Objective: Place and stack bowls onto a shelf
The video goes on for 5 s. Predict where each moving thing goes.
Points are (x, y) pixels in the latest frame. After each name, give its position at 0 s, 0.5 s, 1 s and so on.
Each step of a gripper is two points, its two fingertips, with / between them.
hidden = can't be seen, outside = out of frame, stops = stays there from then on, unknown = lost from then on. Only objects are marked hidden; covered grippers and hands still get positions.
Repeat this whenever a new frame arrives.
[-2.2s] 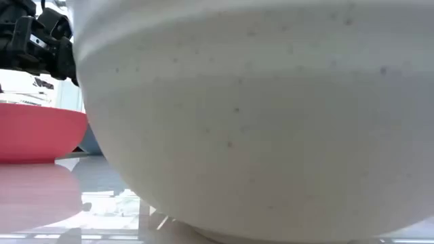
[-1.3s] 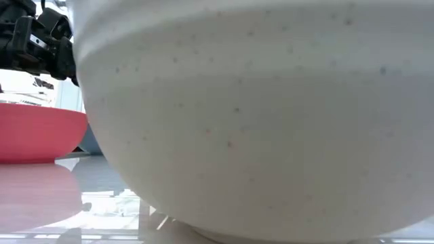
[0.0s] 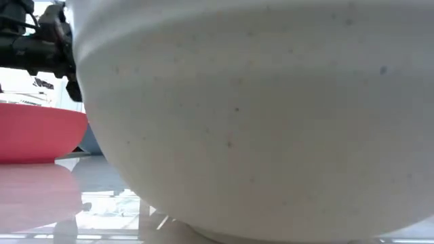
left gripper: (80, 102)/(102, 95) (101, 89)/(125, 86) (122, 68)/(146, 68) (113, 93)/(135, 91) (104, 117)/(125, 115) (101, 134)/(118, 131) (106, 135)/(115, 134) (118, 113)/(123, 112) (157, 63)/(162, 62) (183, 53)/(188, 53) (188, 65)/(195, 64)

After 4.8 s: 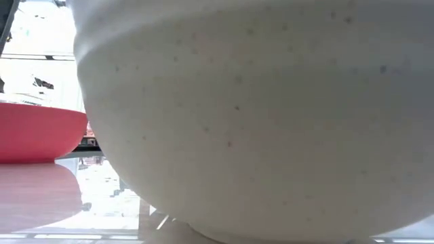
red bowl: (28, 132) (28, 132) (28, 132) (28, 132) (28, 132) (31, 132) (33, 132) (35, 133) (37, 133) (40, 133) (44, 134)
left gripper: (190, 62)/(194, 62) (186, 68)/(197, 66) (159, 37)/(176, 36) (114, 49)/(134, 46) (80, 83)/(100, 80) (58, 118)/(73, 116) (47, 135)/(59, 132) (43, 139)/(53, 136) (39, 143)/(47, 140) (41, 143)/(48, 141) (65, 116)/(70, 114)

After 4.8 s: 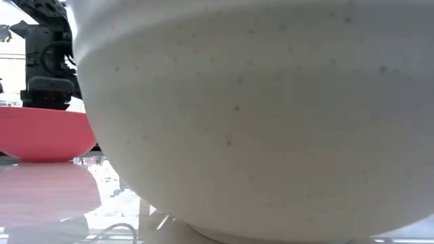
left gripper: (45, 143)/(50, 141) (95, 75)/(100, 74) (150, 41)/(155, 41) (181, 47)/(186, 46) (188, 58)/(192, 57) (189, 60)/(193, 59) (189, 60)/(193, 59) (189, 61)/(193, 60) (187, 61)/(195, 60) (184, 56)/(197, 54) (156, 38)/(172, 37)

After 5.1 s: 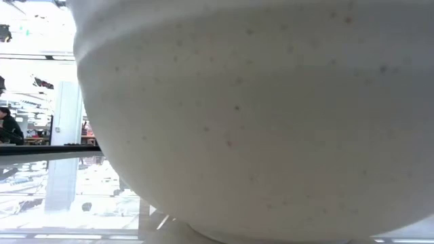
left gripper: (149, 34)/(166, 33) (130, 58)/(148, 56) (110, 82)/(130, 79) (122, 116)/(137, 113) (139, 124)/(146, 122) (156, 80)/(161, 79) (178, 44)/(183, 43) (192, 47)/(197, 46) (194, 50)/(200, 49) (186, 39)/(198, 38) (178, 29)/(194, 27)

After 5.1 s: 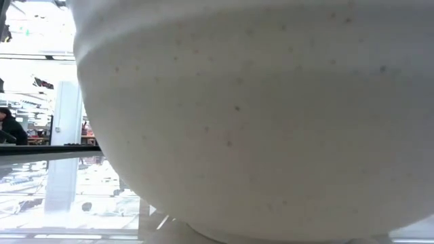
white speckled bowl: (278, 102) (278, 102) (278, 102) (278, 102) (278, 102) (278, 102) (278, 102) (278, 102) (278, 102) (262, 85) (239, 35)
left gripper: (176, 27)/(192, 26) (176, 27)/(192, 26) (175, 26)/(191, 25) (171, 24)/(188, 23) (161, 21)/(179, 19) (144, 17)/(166, 15) (115, 17)/(146, 14) (102, 27)/(129, 20) (102, 30)/(112, 27) (102, 28)/(110, 21) outside

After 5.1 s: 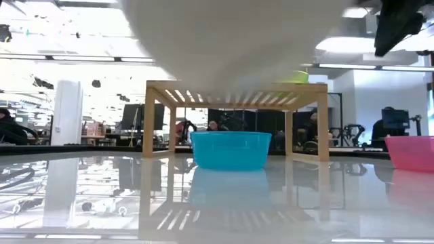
white speckled bowl: (235, 24) (226, 19) (212, 37) (210, 52) stops
pink plastic bowl: (420, 153) (420, 153) (420, 153) (420, 153) (420, 153) (420, 153) (366, 112) (311, 70) (286, 62) (287, 71) (288, 75)
left gripper: outside (194, 16)/(197, 13) (197, 33)/(200, 30) (193, 50)/(199, 48) (187, 38)/(198, 37) (182, 10)/(190, 12) outside outside outside (178, 6)/(184, 6) (186, 12)/(194, 3)
right gripper: (376, 55)/(382, 56) (373, 52)/(379, 55) (368, 60)/(374, 64) (365, 70)/(372, 75) (391, 100)/(397, 103) (414, 150)/(426, 153) (367, 111)/(375, 113) (320, 71)/(325, 74) (301, 53)/(306, 56) (313, 40)/(322, 46) (354, 62)/(359, 62)

